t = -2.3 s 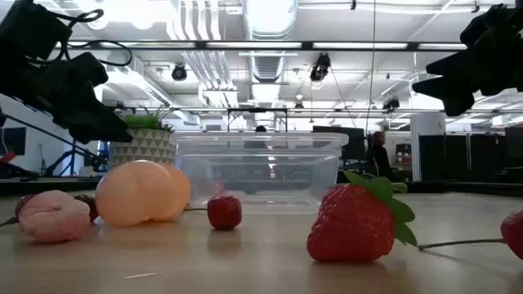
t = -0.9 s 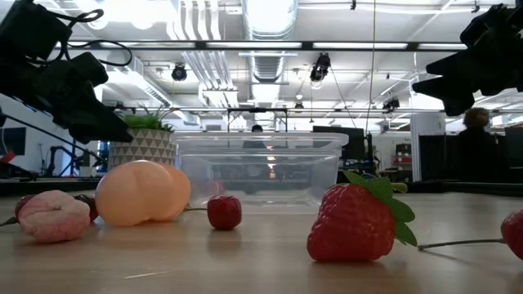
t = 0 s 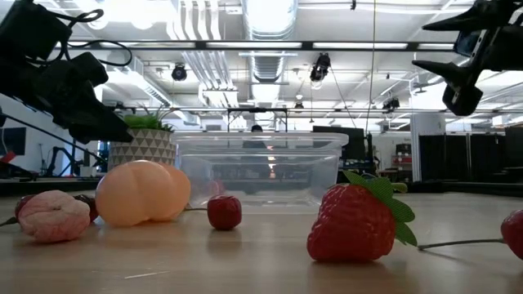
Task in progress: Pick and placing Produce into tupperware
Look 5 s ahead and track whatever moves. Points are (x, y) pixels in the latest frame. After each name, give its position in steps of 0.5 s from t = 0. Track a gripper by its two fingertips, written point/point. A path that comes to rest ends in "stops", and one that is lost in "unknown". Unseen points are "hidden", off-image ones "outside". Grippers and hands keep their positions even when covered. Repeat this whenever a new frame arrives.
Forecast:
robot's right gripper: (418, 33)/(410, 64) (413, 44)/(413, 68) (413, 39)/(413, 63) (404, 54)/(412, 73) (413, 109)/(420, 116) (390, 136)/(382, 132) (367, 173)/(360, 167) (367, 180)/(362, 175) (364, 197)/(358, 190) (363, 197)/(360, 192) (343, 162)/(344, 162)

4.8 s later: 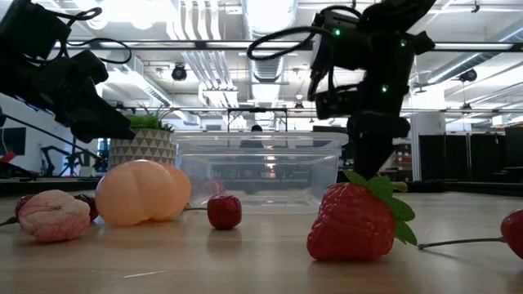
red strawberry with green leaves: hidden hidden (296, 110) (290, 147) (288, 189) stops
robot's right gripper: (357, 190)/(357, 187) (310, 104)/(314, 110) (291, 107)/(294, 117) (270, 123)/(279, 135) (334, 152)/(342, 151) (350, 178)/(348, 173) (349, 189)/(343, 183) (356, 200)/(350, 195) (346, 199)/(343, 195) (344, 199)/(341, 196) (340, 187)/(340, 186)

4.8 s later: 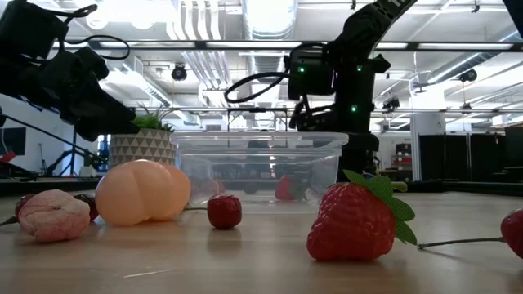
red cherry with long stem: (521, 234) (521, 234) (521, 234) (521, 234) (521, 234) (521, 234) (521, 234) (521, 234) (521, 234) (521, 234) (512, 229)
robot's left gripper: (134, 138)/(130, 127) (134, 138)/(130, 127) (134, 138)/(130, 127) (134, 139)/(130, 128) (134, 138)/(130, 127) (134, 138)/(130, 127) (130, 51)/(103, 25) (98, 49)/(56, 16) (89, 26)/outside (88, 78)/(50, 47) (91, 80)/(55, 50)
robot's right gripper: (344, 198)/(343, 196) (312, 136)/(314, 138) (290, 128)/(293, 132) (343, 124)/(339, 133) (474, 102)/(441, 121) outside/(484, 182) outside/(474, 174) outside/(489, 178) outside/(486, 178) outside/(498, 229) outside/(502, 243)

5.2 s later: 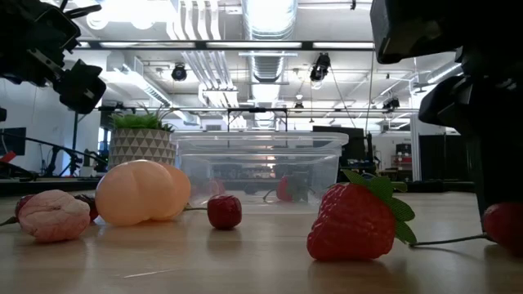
red cherry with long stem: (507, 226) (455, 183) hidden hidden (288, 194) (293, 194) stops
robot's left gripper: (91, 80)/(55, 50) (91, 80)/(55, 50) (91, 80)/(56, 50) (91, 84)/(56, 55) (89, 103)/(55, 75) (89, 114)/(56, 87) stops
robot's right gripper: outside/(506, 244) (483, 211)/(467, 207) (347, 116)/(353, 115) (291, 137)/(300, 139) (321, 136)/(341, 132) (333, 158)/(337, 154) (334, 183)/(331, 176) (340, 200)/(336, 193) (339, 204)/(338, 200) (338, 188)/(338, 185) (323, 130)/(324, 132)

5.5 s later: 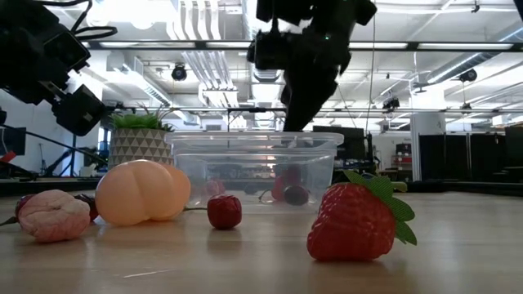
small red fruit: (292, 174) (298, 184) (302, 192) (301, 192) stops
robot's right gripper: (287, 141)/(285, 145) (303, 151)/(301, 149) (317, 177)/(309, 172) (309, 188)/(303, 182) (310, 199)/(306, 191) (307, 201)/(305, 194) (308, 201)/(307, 197) (309, 181)/(309, 179) (278, 109)/(278, 112) (269, 122)/(275, 123) (252, 158)/(264, 165)

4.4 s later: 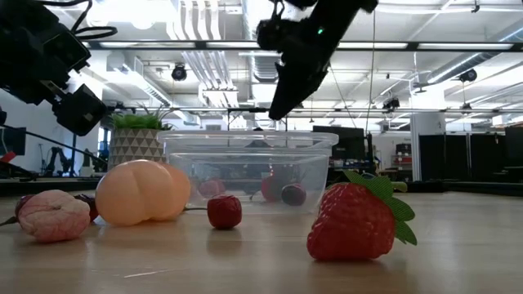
small blackish fruit: (250, 188) (250, 188) (250, 188) (250, 188) (250, 188) (250, 188) (250, 188) (250, 188) (248, 176) (246, 159) (264, 180)
robot's right gripper: (271, 121)/(276, 121) (257, 149)/(268, 156) (242, 169)/(256, 172) (250, 184)/(265, 186) (244, 187)/(261, 189) (248, 192)/(261, 193) (247, 192)/(257, 193) (242, 189)/(258, 191) (247, 191)/(257, 192) (240, 159)/(247, 162) (252, 94)/(261, 106)

